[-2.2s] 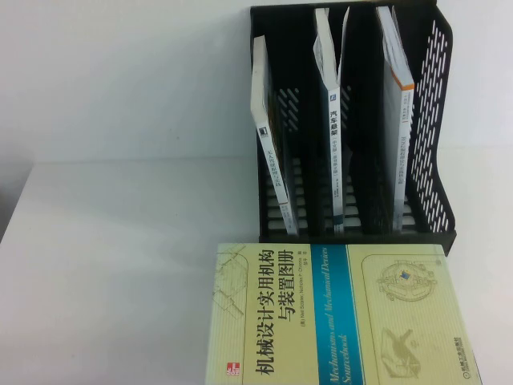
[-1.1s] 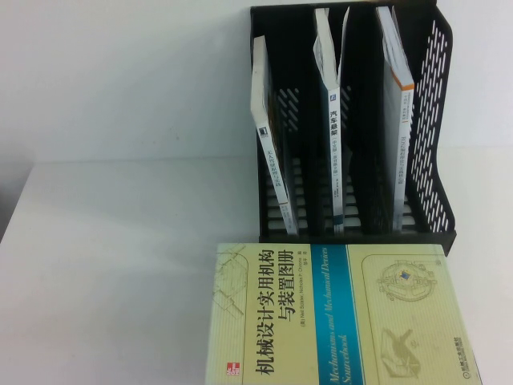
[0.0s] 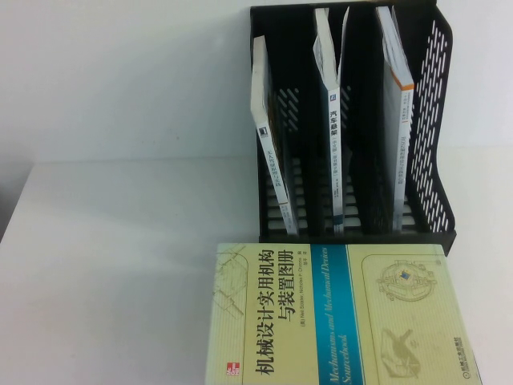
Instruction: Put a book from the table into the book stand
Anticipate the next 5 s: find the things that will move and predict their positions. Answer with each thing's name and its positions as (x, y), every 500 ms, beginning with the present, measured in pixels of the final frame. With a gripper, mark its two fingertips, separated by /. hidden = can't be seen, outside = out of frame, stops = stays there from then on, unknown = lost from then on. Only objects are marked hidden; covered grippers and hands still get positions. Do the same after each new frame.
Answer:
yellow and teal hardcover book: (338, 319) (338, 319) (338, 319) (338, 319) (319, 317) (297, 315) (287, 314) (281, 313) (274, 312) stops
robot's left gripper: outside outside outside (132, 357)/(132, 357) (142, 337)/(142, 337) (118, 315)/(146, 299) (167, 332)/(192, 318) (144, 271)/(160, 250) (157, 277)/(171, 243) (160, 238)/(166, 199) (105, 263)/(114, 225)
robot's right gripper: outside outside outside (484, 337)/(484, 337) (445, 320)/(445, 320) (435, 321)/(436, 321) (403, 327)/(403, 327) (403, 327)/(403, 327) (400, 330)/(400, 330) stops

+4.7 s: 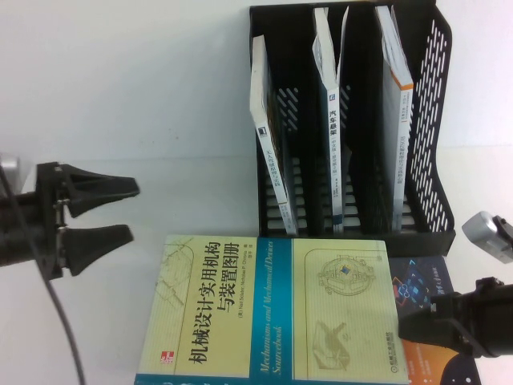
yellow and teal hardcover book: (273, 312) (273, 312) (273, 312) (272, 312) (268, 311) (268, 311) (268, 300) (266, 283) (264, 266) (261, 226) (258, 153)
robot's left gripper: (148, 232)/(152, 191) (118, 278)/(129, 242) (157, 307)/(173, 277) (163, 318)/(177, 286) (195, 329)/(211, 297) (205, 328)/(217, 304) (203, 291)/(211, 278) (188, 268)/(195, 261) (192, 247)/(198, 238) (191, 200)/(196, 189) (184, 125)/(188, 112)
robot's right gripper: (399, 329)/(399, 329) (398, 329)/(398, 329) (398, 330)/(398, 330) (398, 330)/(398, 330) (393, 333)/(393, 333) (392, 333)/(392, 333) (392, 335)/(393, 335) (391, 358)/(391, 358) (389, 361)/(389, 361) (382, 365)/(382, 365) (382, 353)/(382, 353)

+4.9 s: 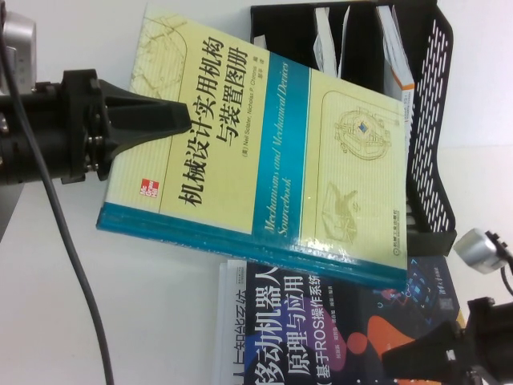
yellow and teal hardcover book: (258, 154) (260, 148) (250, 146) (200, 80) (159, 28) (157, 34) (179, 66) (200, 98) (217, 93) (235, 85) (253, 81)
robot's left gripper: (184, 126)/(188, 114) (186, 126)/(189, 113) (173, 110)/(177, 97) outside outside outside outside (157, 8)/outside (179, 14)/(192, 0) (199, 13)/(212, 0) outside
robot's right gripper: (380, 359)/(380, 359) (389, 292)/(389, 292) (393, 229)/(393, 229) (420, 179)/(420, 179) (430, 140)/(430, 140) (423, 151)/(423, 150) (475, 197)/(475, 197) outside outside outside outside

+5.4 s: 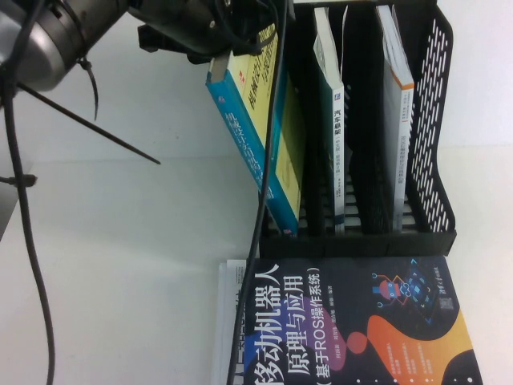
yellow and teal hardcover book: (263, 119) (269, 122) (274, 126) (278, 131) stops
robot's left gripper: (254, 45)/(272, 39) (266, 55)/(284, 51) outside outside (79, 54)/(79, 54) (80, 61)/(80, 61) (28, 285)/(29, 285) outside outside outside outside

